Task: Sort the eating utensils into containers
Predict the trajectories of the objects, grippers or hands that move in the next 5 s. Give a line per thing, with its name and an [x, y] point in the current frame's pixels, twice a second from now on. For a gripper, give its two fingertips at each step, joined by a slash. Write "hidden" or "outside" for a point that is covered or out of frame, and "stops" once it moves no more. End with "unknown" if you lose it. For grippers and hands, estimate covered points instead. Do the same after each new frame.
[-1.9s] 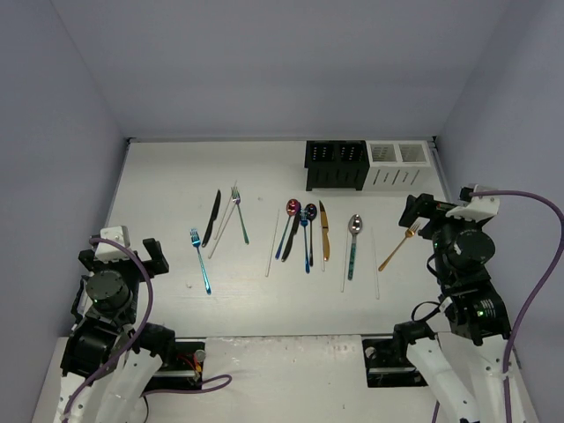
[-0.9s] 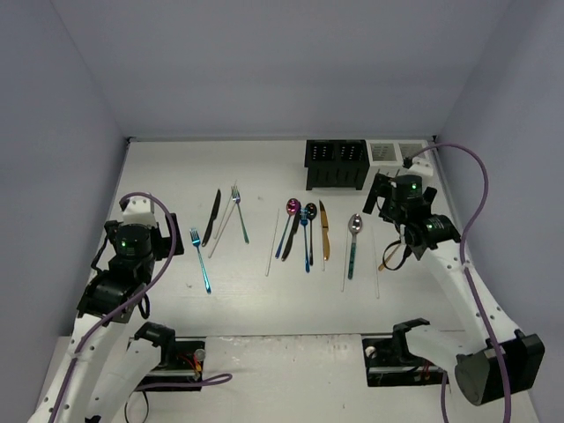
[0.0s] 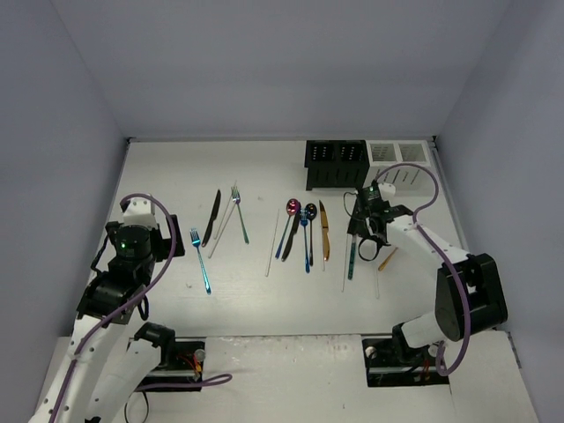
silver spoon with teal handle: [353, 246] [353, 246] [356, 244] [371, 196] hidden hidden hidden hidden hidden hidden [419, 146]
robot's right gripper: [357, 233]/[372, 237] [352, 240]/[363, 243] [355, 244]/[358, 245] [371, 198]/[372, 198] [424, 129]/[425, 129] [430, 120]/[432, 121] [424, 120]/[425, 120] [410, 141]/[419, 143] [384, 120]/[404, 125] [321, 207]/[331, 208] [312, 232]/[315, 232]

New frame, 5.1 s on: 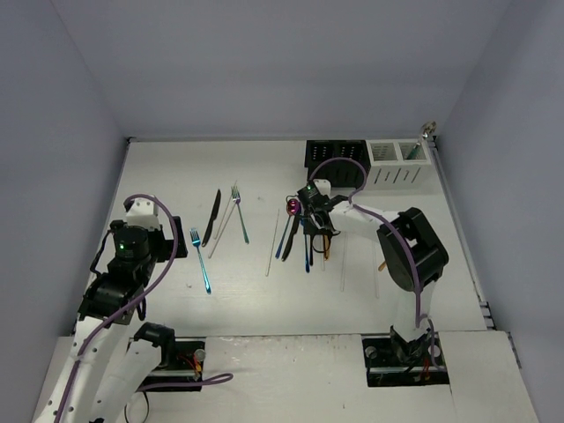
black spoon: [311, 232] [314, 221] [339, 146] [371, 130] [404, 119] [420, 116] hidden [419, 141] stops
robot's right gripper: [312, 232]/[315, 232] [313, 229]/[313, 229] [342, 141]/[342, 141] [423, 108]/[423, 108] [429, 113]/[429, 113] [421, 122]/[421, 122] [403, 137]/[413, 139] [339, 149]/[354, 152] [287, 213]/[299, 214] [284, 220]/[291, 221] [287, 218]/[287, 218]

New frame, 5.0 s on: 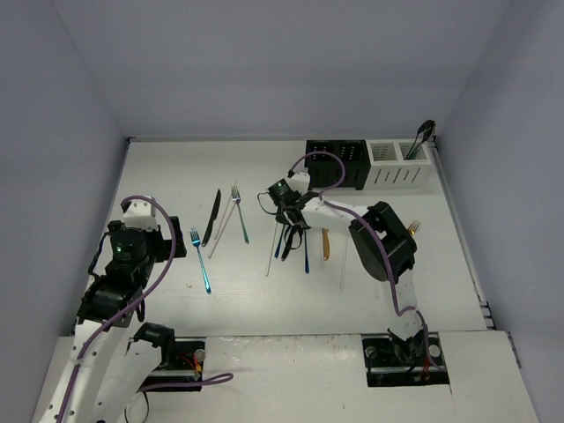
iridescent magenta and blue spoon: [285, 226] [281, 217] [325, 130] [404, 104] [419, 113] hidden hidden [419, 145] stops
gold fork: [400, 245] [400, 245] [400, 245] [400, 245] [400, 245] [400, 245] [400, 245] [400, 245] [400, 245] [400, 245] [398, 229]
robot's right gripper: [287, 219]/[288, 219] [284, 210]/[284, 210] [327, 124]/[327, 124] [422, 94]/[422, 94] [426, 112]/[426, 112] [415, 136]/[415, 136] [419, 132]/[433, 138] [410, 190]/[425, 200] [393, 228]/[404, 234] [395, 240]/[402, 244] [400, 239]/[400, 239]

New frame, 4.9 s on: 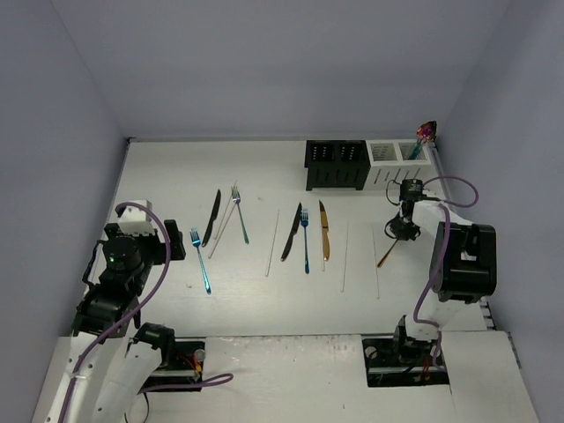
gold fork: [397, 241] [410, 146] [402, 127] [393, 119] hidden hidden [392, 144] stops
dark blue fork: [306, 240] [306, 240] [306, 240] [306, 240] [306, 240] [306, 240] [306, 240] [309, 240] [309, 235] [314, 188] [399, 99]
robot's right gripper: [400, 239]/[400, 239] [410, 149]/[410, 149] [403, 113]/[403, 113] [401, 107]/[401, 107] [386, 140]/[387, 140] [377, 126]/[391, 128] [316, 208]/[329, 207] [306, 237]/[315, 236] [310, 235]/[310, 235] [311, 179]/[311, 179] [401, 93]/[401, 93]

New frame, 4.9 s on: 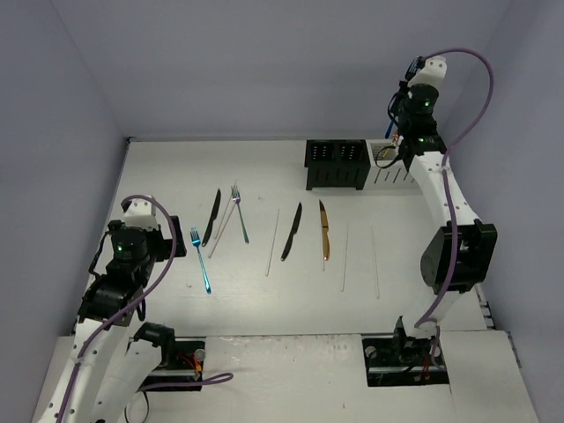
dark blue fork: [401, 96] [389, 120] hidden hidden hidden [392, 142] stops
bright turquoise fork: [200, 259] [200, 259] [200, 259] [200, 259] [200, 259] [200, 259] [200, 259] [213, 212] [232, 217] [244, 220] [296, 181]
robot's left gripper: [145, 235]/[180, 232] [147, 235]/[181, 233] [146, 235]/[181, 233] [157, 244]/[188, 239] [183, 263]/[197, 258] [195, 260]/[203, 258] [199, 256]/[199, 256] [214, 209]/[214, 209] [237, 216]/[237, 216] [247, 218]/[247, 218] [223, 204]/[252, 213]
robot's right gripper: [402, 93]/[402, 93] [387, 117]/[387, 117] [374, 138]/[388, 139] [356, 145]/[373, 146] [350, 189]/[367, 191] [348, 197]/[365, 199] [347, 199]/[365, 201] [292, 202]/[308, 197] [246, 201]/[260, 192] [249, 193]/[253, 191] [296, 160]/[296, 160]

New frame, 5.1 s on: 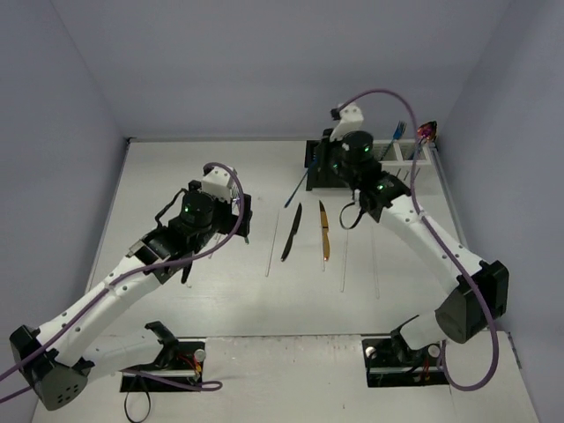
bright turquoise fork: [308, 171] [408, 110] [406, 130] [395, 139] stops
iridescent fork with green handle: [241, 214] [241, 214] [241, 214] [241, 214] [241, 214] [241, 214] [241, 213] [265, 216] [284, 198] [285, 206] [311, 188]
robot's left gripper: [219, 203]/[248, 211] [211, 216]/[238, 216] [213, 224]/[239, 222] [219, 225]/[244, 222] [233, 221]/[248, 217] [239, 222]/[249, 219] [241, 212]/[244, 211] [265, 213]/[265, 213] [286, 195]/[286, 195] [290, 203]/[290, 203] [277, 201]/[294, 210]
robot's right gripper: [317, 149]/[317, 149] [431, 87]/[431, 87] [420, 114]/[420, 114] [400, 119]/[407, 119] [373, 132]/[389, 133] [366, 169]/[380, 173] [363, 175]/[378, 178] [361, 176]/[375, 179] [320, 182]/[332, 180] [290, 185]/[302, 181] [299, 180]/[299, 180]

